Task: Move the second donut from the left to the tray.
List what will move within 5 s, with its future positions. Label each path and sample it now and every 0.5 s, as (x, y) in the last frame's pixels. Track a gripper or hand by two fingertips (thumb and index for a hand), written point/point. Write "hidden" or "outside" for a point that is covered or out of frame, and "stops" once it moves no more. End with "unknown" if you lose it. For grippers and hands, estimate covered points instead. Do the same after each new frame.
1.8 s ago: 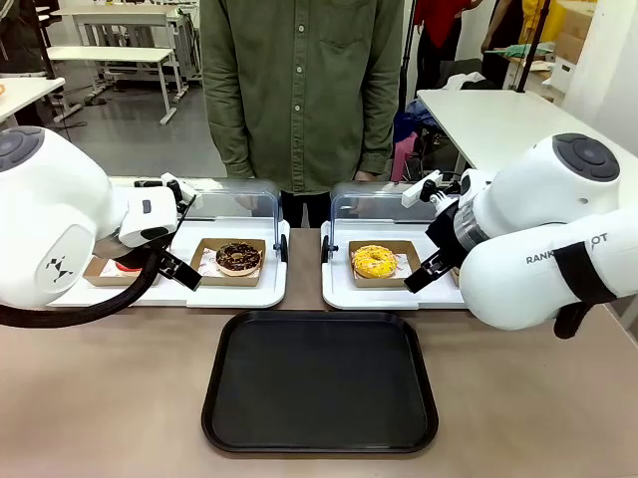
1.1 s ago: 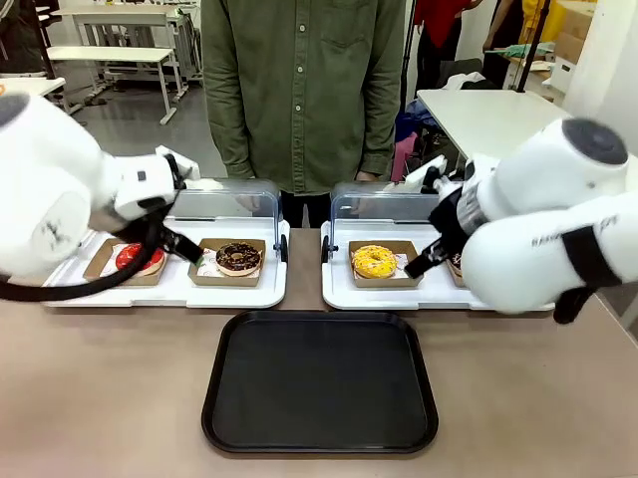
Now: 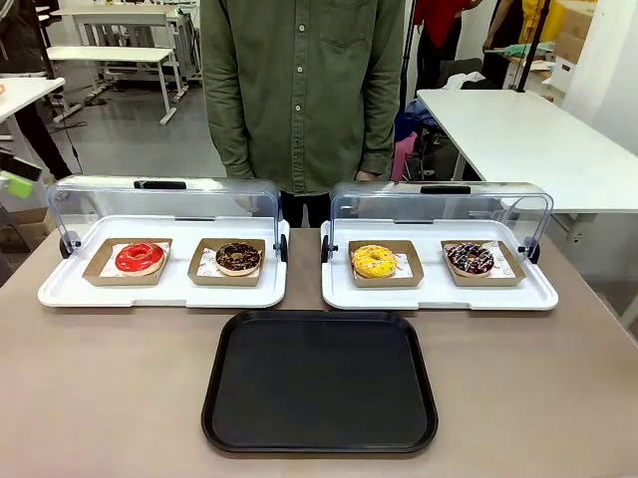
robot's left gripper: (31, 192)/(40, 175) outside/(15, 181) (17, 207)/(36, 184) stops

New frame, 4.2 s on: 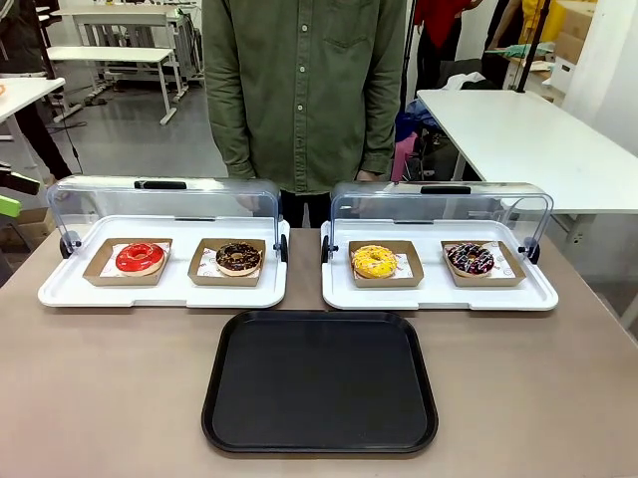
hand on the left: (256, 202)/(251, 210) (256, 202)/(251, 210) (256, 202)/(251, 210) (256, 202)/(251, 210) (255, 202)/(250, 210) (255, 202)/(250, 210) (250, 195)/(246, 206) (232, 157)/(232, 184) (229, 156)/(228, 186) stops
hand on the right: (354, 202)/(358, 212) (354, 202)/(358, 212) (354, 202)/(358, 212) (354, 202)/(358, 212) (354, 202)/(358, 212) (355, 202)/(359, 212) (355, 202)/(359, 212) (354, 203)/(358, 213) (349, 200)/(353, 210) (336, 195)/(341, 206) (346, 198)/(350, 208)

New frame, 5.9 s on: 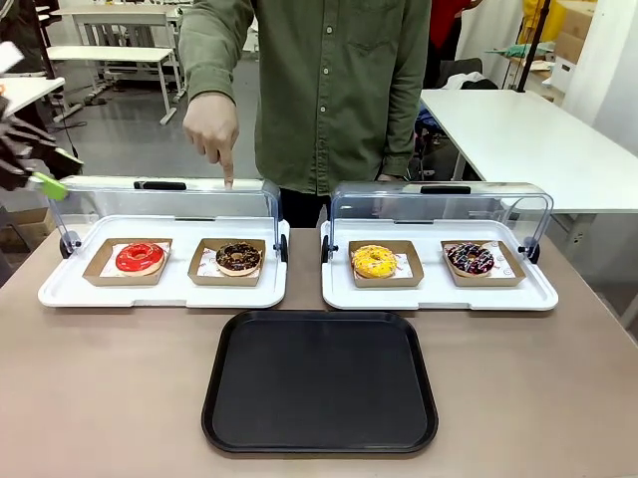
hand on the left: (228, 154)/(229, 187) (228, 154)/(229, 187) (227, 153)/(229, 187) (227, 153)/(229, 188) (227, 153)/(229, 188) (227, 153)/(229, 188) (227, 153)/(229, 188) (227, 153)/(229, 188) (227, 153)/(229, 188) (229, 153)/(231, 186) (250, 181)/(248, 200)
robot's left gripper: (65, 194)/(82, 169) (159, 235)/(171, 206) (184, 270)/(196, 238) (191, 280)/(199, 248) (191, 291)/(201, 259) (195, 290)/(205, 259) (195, 291)/(206, 260) (205, 286)/(213, 265) (202, 280)/(205, 271) (200, 280)/(200, 280) (201, 278)/(201, 278)

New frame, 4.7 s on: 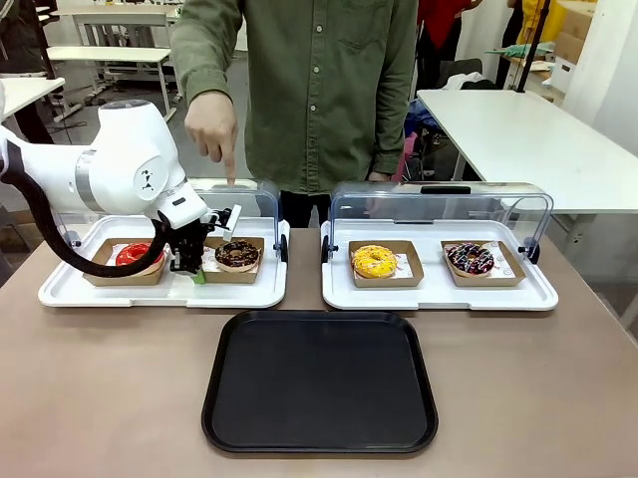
chocolate sprinkle donut in cardboard box: (228, 259) (229, 257) (230, 249) (231, 241) (242, 262) (279, 295) (301, 320) (305, 341) (310, 362) stops
hand on the left: (230, 152)/(231, 185) (263, 200)/(259, 210) stops
robot's left gripper: (200, 280)/(200, 280) (202, 277)/(202, 277) (203, 251)/(203, 250) (201, 252)/(201, 251) (207, 290)/(207, 289) (251, 326)/(251, 325) (278, 366)/(279, 365) (280, 394)/(280, 393) (277, 410)/(279, 393) (270, 416)/(275, 375) (271, 388)/(277, 338)

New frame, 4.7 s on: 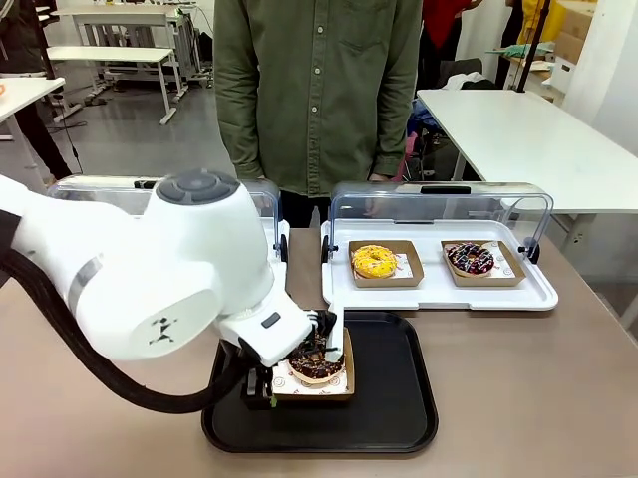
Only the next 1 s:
robot's left gripper: (270, 404)/(274, 369) (268, 386)/(276, 331) (268, 387)/(276, 332)

